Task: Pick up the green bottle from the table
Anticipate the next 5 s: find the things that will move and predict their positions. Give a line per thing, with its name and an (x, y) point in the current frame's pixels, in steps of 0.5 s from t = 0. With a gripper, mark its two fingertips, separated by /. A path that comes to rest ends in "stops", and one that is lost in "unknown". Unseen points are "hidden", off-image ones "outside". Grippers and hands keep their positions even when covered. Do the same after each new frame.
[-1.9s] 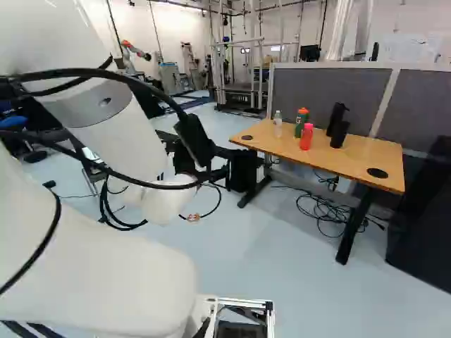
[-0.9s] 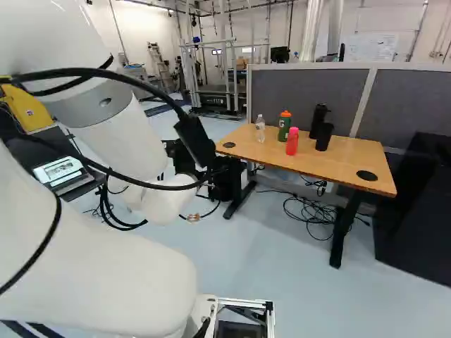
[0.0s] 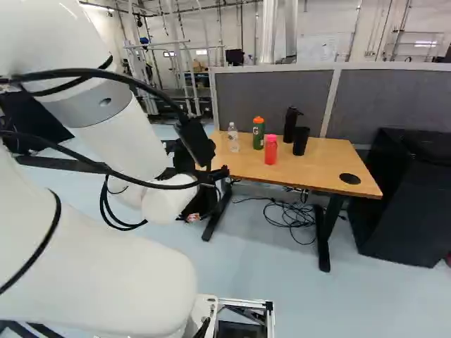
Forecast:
green bottle with orange cap: (258, 133) (248, 138) stops
black robot gripper: (228, 171)/(174, 169) (229, 170)/(177, 167) (230, 166)/(181, 163) (230, 158)/(186, 155) (232, 149)/(191, 146) (236, 141)/(200, 139) (243, 136)/(210, 134) (251, 132)/(220, 129) (256, 130)/(228, 127) (259, 131)/(232, 128) (259, 132)/(234, 130)

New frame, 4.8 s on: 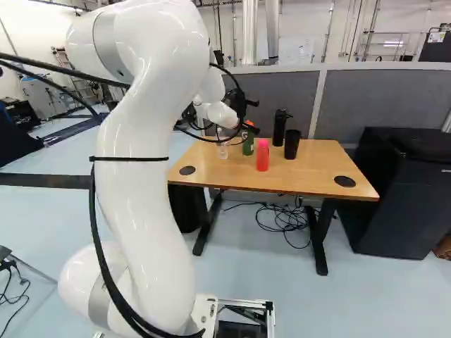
green bottle with orange cap: (248, 138) (248, 138) (248, 138) (247, 138) (245, 136) (245, 131) (245, 125) (244, 120) (242, 116) (237, 113) (232, 116)
black robot gripper: (259, 131)/(233, 129) (259, 133)/(234, 131) (258, 136)/(235, 134) (256, 137)/(238, 135) (254, 135)/(238, 134) (253, 131)/(237, 129) (253, 125)/(236, 123) (252, 120)/(235, 119) (251, 116)/(232, 115) (248, 112)/(228, 111) (243, 115)/(222, 114)

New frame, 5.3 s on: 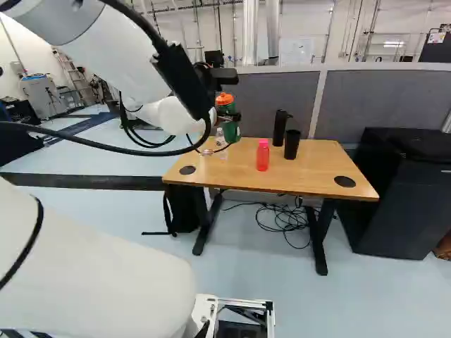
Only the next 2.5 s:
green bottle with orange cap: (228, 118) (225, 127) (223, 136) (217, 151) (214, 166) (212, 173)
black robot gripper: (240, 116)/(218, 116) (237, 125)/(216, 125) (234, 134)/(213, 134) (228, 151)/(207, 151) (223, 165)/(203, 164) (221, 170)/(201, 170)

